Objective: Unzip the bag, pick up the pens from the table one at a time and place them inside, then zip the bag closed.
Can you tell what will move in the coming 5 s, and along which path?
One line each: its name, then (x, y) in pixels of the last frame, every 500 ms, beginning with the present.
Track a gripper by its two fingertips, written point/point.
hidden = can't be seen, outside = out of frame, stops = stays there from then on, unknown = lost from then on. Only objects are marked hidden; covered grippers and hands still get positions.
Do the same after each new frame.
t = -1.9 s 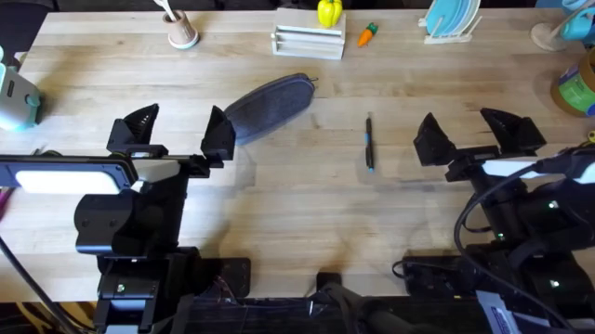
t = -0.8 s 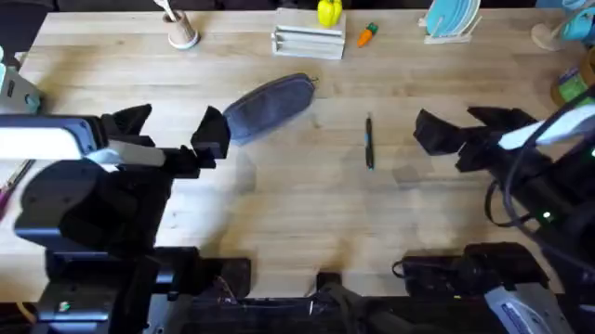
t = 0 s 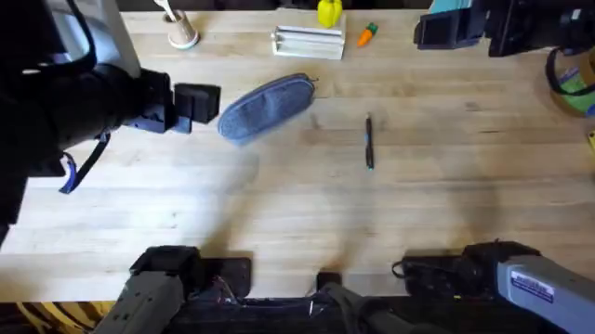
robot's left gripper: (139, 74)/(202, 87) (185, 98)/(228, 124) (215, 106)/(247, 128) (221, 103)/(252, 124) (231, 111)/(243, 120) (238, 115)/(238, 115) stops
robot's right gripper: (419, 32)/(468, 26) (419, 31)/(469, 23) (419, 31)/(469, 23) (419, 29)/(469, 21) (419, 29)/(469, 21) (418, 28)/(466, 24) (362, 37)/(391, 36) (334, 46)/(358, 48) (306, 61)/(324, 70) (288, 74)/(302, 82) (298, 50)/(302, 65)

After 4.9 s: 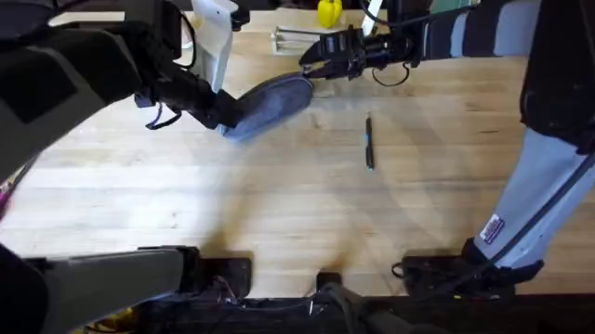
robot's right gripper: (299, 59)/(306, 73) (285, 33)/(287, 49) (294, 26)/(304, 42) (297, 57)/(322, 65) (281, 54)/(308, 54) (283, 62)/(307, 62) (281, 67)/(300, 66) (291, 68)/(293, 68) (290, 62)/(290, 62) (266, 73)/(267, 73) (231, 86)/(231, 86)

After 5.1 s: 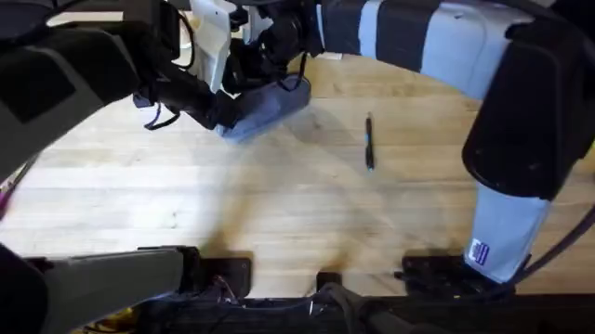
robot's left gripper: (237, 116)/(237, 116) (237, 116)/(237, 116) (237, 116)/(237, 116) (222, 105)/(252, 126) (197, 90)/(233, 112) (169, 90)/(214, 116) (171, 96)/(214, 122) stops
robot's right gripper: (229, 87)/(229, 87) (225, 81)/(248, 81) (277, 47)/(312, 48) (293, 34)/(322, 16) (283, 42)/(283, 42) (277, 70)/(277, 70) (270, 77)/(270, 77) (268, 87)/(268, 87) (258, 107)/(258, 107) (266, 123)/(253, 91) (269, 124)/(258, 89)

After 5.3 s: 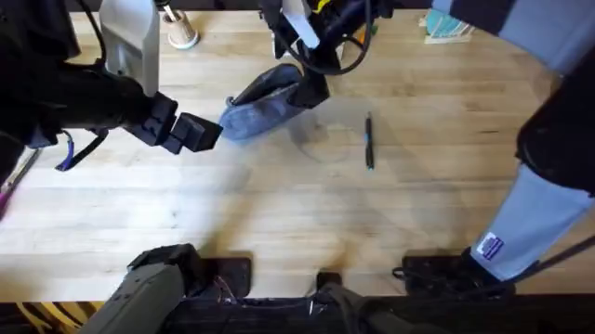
black and teal pen: (369, 142) (369, 142) (369, 142) (369, 142) (369, 142) (351, 117) (322, 76) (296, 48) (282, 76) (279, 91) (279, 103)
robot's right gripper: (284, 101)/(275, 60) (322, 115)/(317, 66) (370, 90)/(409, 74) (371, 108)/(411, 109) (354, 123)/(392, 123) (377, 121)/(378, 121) (338, 54)/(338, 54) (270, 25)/(270, 25) (256, 75)/(256, 75) (260, 99)/(259, 99) (263, 127)/(255, 97)

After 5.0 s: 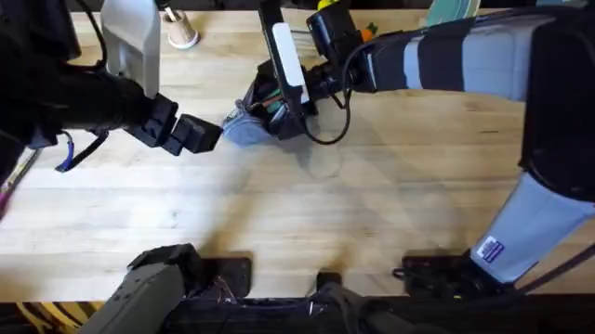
robot's left gripper: (168, 98)/(212, 125) (168, 97)/(210, 128) (172, 108)/(203, 138) (200, 118)/(219, 146) (195, 121)/(213, 146) (194, 121)/(212, 146) (194, 121)/(212, 146) (195, 118)/(213, 143) (218, 110)/(233, 138) (239, 110)/(245, 126) (242, 117)/(242, 117)
robot's right gripper: (263, 127)/(255, 97) (260, 120)/(257, 79) (257, 73)/(281, 65) (238, 70)/(275, 67) (208, 91)/(244, 76) (210, 118)/(236, 103) (219, 118)/(225, 114) (218, 111)/(218, 111) (218, 99)/(218, 99) (218, 100)/(218, 100) (229, 91)/(229, 91)

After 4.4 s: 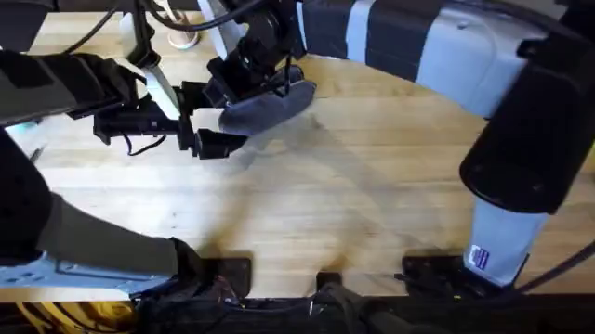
robot's left gripper: (237, 105)/(247, 133) (241, 117)/(241, 118) (243, 119)/(243, 119) (243, 120)/(243, 120) (239, 109)/(247, 129) (228, 112)/(241, 142) (194, 117)/(212, 142) stops
robot's right gripper: (218, 99)/(218, 99) (224, 95)/(224, 95) (268, 64)/(268, 64) (298, 46)/(298, 46) (253, 55)/(287, 54) (218, 93)/(251, 77) (228, 114)/(259, 93) (236, 116)/(248, 108) (233, 112)/(242, 107) (233, 107)/(237, 106) (236, 101)/(236, 101)

